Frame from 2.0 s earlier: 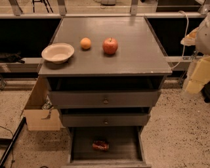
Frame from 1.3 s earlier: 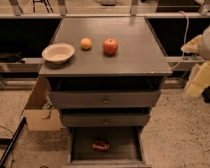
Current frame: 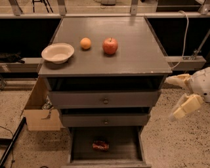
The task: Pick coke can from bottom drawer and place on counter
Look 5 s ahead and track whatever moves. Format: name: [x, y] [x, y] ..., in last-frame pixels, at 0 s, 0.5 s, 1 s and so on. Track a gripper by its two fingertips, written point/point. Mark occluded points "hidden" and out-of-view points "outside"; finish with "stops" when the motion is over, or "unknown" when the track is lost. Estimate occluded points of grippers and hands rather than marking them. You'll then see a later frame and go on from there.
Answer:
robot gripper: [166, 80]/[171, 119] [157, 88]/[162, 126] [154, 91]/[158, 129] [150, 98]/[152, 133] [139, 115]/[135, 145] [136, 123]/[128, 150] [133, 125]/[124, 150] [129, 127]/[118, 150] [119, 129]/[108, 149] [118, 128]/[111, 148] [117, 128]/[111, 149]

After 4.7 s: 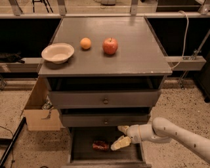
robot gripper: [118, 127]/[113, 148] [117, 128]/[111, 149] [115, 130]/[108, 151] [115, 129]/[107, 150] [115, 128]/[106, 149] [115, 128]/[105, 148] [110, 132]/[100, 151] [105, 137]/[95, 155] [105, 137]/[94, 155] [104, 137]/[93, 155] [103, 136]/[92, 154]

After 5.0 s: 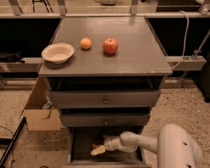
red coke can: [101, 146] [101, 146] [101, 146] [101, 146] [101, 146] [101, 146] [101, 146] [100, 144] [100, 142] stops
robot gripper: [103, 136]/[92, 154] [105, 134]/[93, 152] [114, 136]/[101, 154] [117, 137]/[105, 155] [115, 136]/[103, 154] [110, 133]/[99, 153] [107, 132]/[97, 152] [104, 136]/[98, 148] [102, 137]/[98, 147] stops

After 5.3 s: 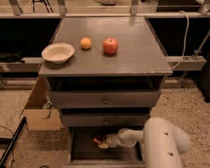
red coke can: [101, 141] [109, 141] [121, 140] [130, 139] [130, 139] [134, 140] [139, 144] [143, 146] [143, 143] [144, 139] [148, 136]
robot gripper: [102, 137]/[99, 146] [111, 137]/[107, 146] [123, 136]/[119, 145] [132, 135]/[127, 143] [132, 135]/[127, 144] [137, 137]/[131, 147] [143, 140]/[136, 150] [148, 142]/[140, 152] [148, 139]/[140, 149] [149, 135]/[141, 146] [153, 131]/[144, 144]

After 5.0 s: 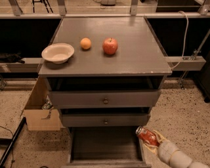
red coke can: [148, 136] [152, 137] [152, 132] [150, 124] [148, 115] [149, 110] [151, 103] [149, 97] [146, 79] [135, 60] [128, 53]
robot gripper: [153, 131]/[144, 144] [158, 132]/[148, 145] [158, 126]/[148, 140] [155, 117]/[146, 132] [153, 108]/[144, 123] [153, 103]/[145, 118] [155, 95]/[146, 111] [153, 89]/[144, 106] [151, 72]/[141, 89] [139, 51]/[131, 70] [132, 44]/[126, 64]

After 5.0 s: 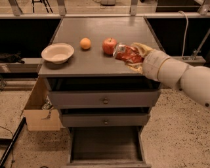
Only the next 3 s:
red coke can: [128, 53] [132, 48] [131, 35] [125, 37] [124, 37] stops
robot gripper: [132, 44]/[126, 64] [136, 39]/[128, 58] [136, 27]/[127, 46] [132, 29]/[123, 47] [130, 30]/[121, 48] stops

